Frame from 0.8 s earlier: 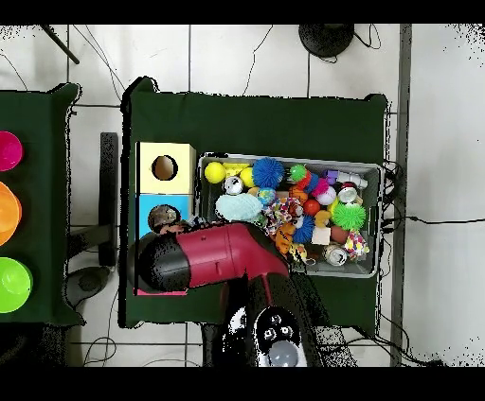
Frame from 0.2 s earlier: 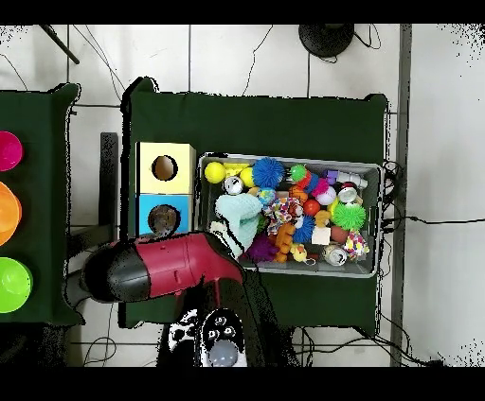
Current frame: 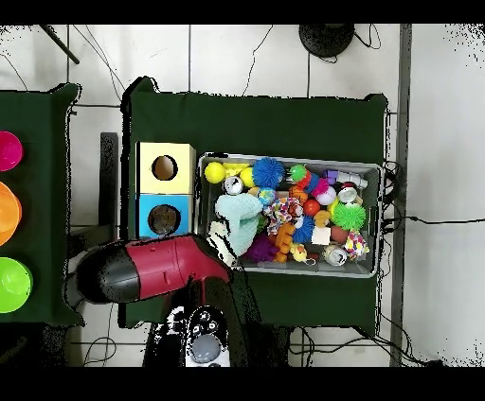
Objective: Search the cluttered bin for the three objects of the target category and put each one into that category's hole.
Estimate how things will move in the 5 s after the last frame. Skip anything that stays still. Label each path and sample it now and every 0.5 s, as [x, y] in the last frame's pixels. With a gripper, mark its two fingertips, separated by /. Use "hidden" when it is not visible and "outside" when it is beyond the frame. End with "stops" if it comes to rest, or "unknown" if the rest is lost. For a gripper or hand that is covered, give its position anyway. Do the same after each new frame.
gripper: [158, 243]/[159, 243] [159, 230]/[159, 230] [161, 220]/[162, 220] [164, 207]/[164, 207] [154, 202]/[154, 202] [150, 206]/[150, 206] [154, 208]/[154, 208] [158, 207]/[158, 207] stops

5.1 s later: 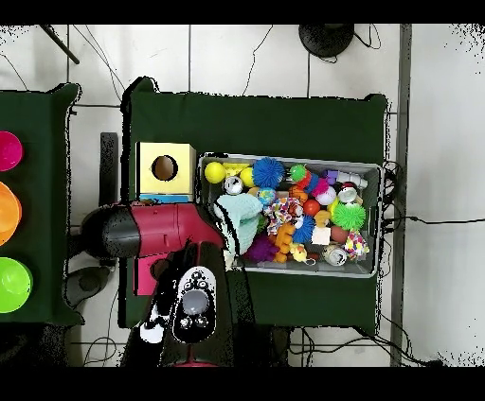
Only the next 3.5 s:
gripper: [160, 206]/[160, 206] [160, 205]/[160, 205] [162, 200]/[165, 201] [159, 198]/[175, 201] [162, 196]/[178, 199] [200, 188]/[217, 194] [263, 177]/[279, 185] [288, 179]/[303, 186]

